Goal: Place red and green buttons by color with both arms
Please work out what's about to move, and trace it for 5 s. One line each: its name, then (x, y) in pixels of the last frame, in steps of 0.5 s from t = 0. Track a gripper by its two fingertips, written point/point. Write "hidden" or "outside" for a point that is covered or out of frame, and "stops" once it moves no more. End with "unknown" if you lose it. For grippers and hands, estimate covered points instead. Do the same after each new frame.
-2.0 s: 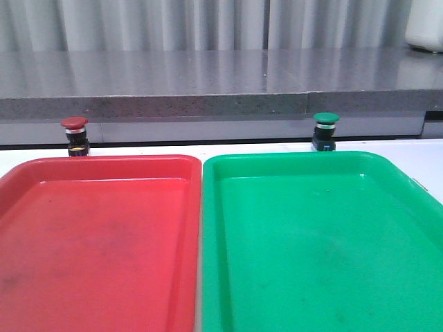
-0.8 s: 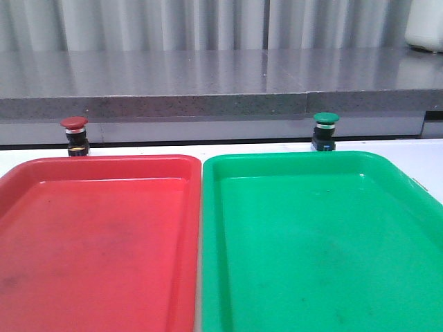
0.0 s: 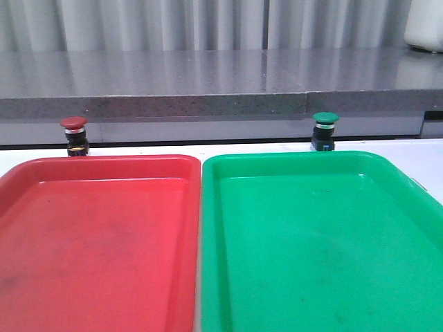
red mushroom push button: (77, 140) (77, 140) (77, 140) (77, 140) (77, 140) (77, 140) (77, 140) (77, 140) (79, 139) (74, 128) (69, 133)
robot's left gripper: outside outside outside outside outside outside/(50, 48) (52, 111)/(97, 111) (66, 141)/(107, 141) (76, 140)/(96, 140) (64, 95)/(85, 95) (59, 135)/(82, 133)

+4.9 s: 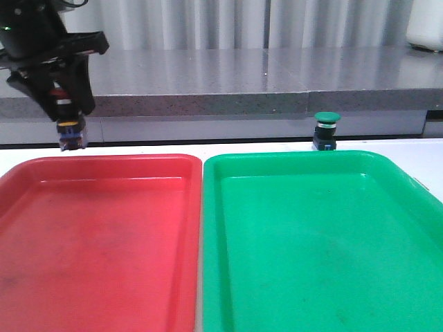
red mushroom push button: (69, 119) (70, 184) (79, 212) (73, 215) (69, 218) stops
robot's left gripper: (65, 122)/(87, 120) (90, 191)/(114, 191) (88, 212)/(114, 211) (81, 215)/(108, 215) (73, 225)/(114, 225) (60, 166)/(107, 165) outside outside outside outside outside
robot's right gripper: outside outside outside outside outside outside outside outside outside outside (369, 40)/(416, 39)

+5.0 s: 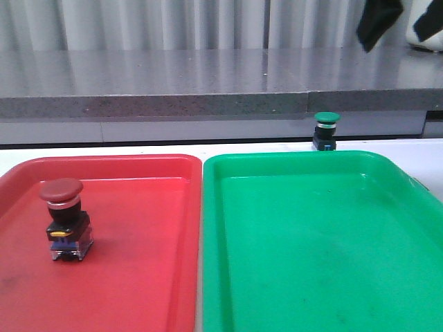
green mushroom push button: (325, 136) (325, 136) (325, 136) (327, 136) (328, 119) (335, 67) (334, 139) (334, 194) (331, 202) (326, 201) (326, 203)
robot's right gripper: (369, 40)/(416, 39) (319, 86)/(351, 86) (304, 123)/(342, 124) (314, 138)/(336, 139) (315, 116)/(338, 117) (321, 56)/(347, 56) (314, 144)/(344, 141) (317, 203)/(347, 198) (305, 207)/(335, 202) (300, 201)/(330, 198) (304, 204)/(333, 199)

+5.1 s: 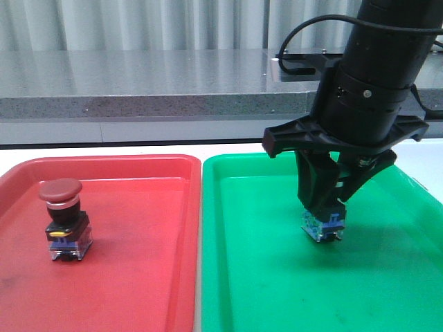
robot's right gripper: (304, 204)/(333, 200) (294, 206)/(344, 199) (310, 102)/(353, 101) outside outside outside outside outside outside outside outside

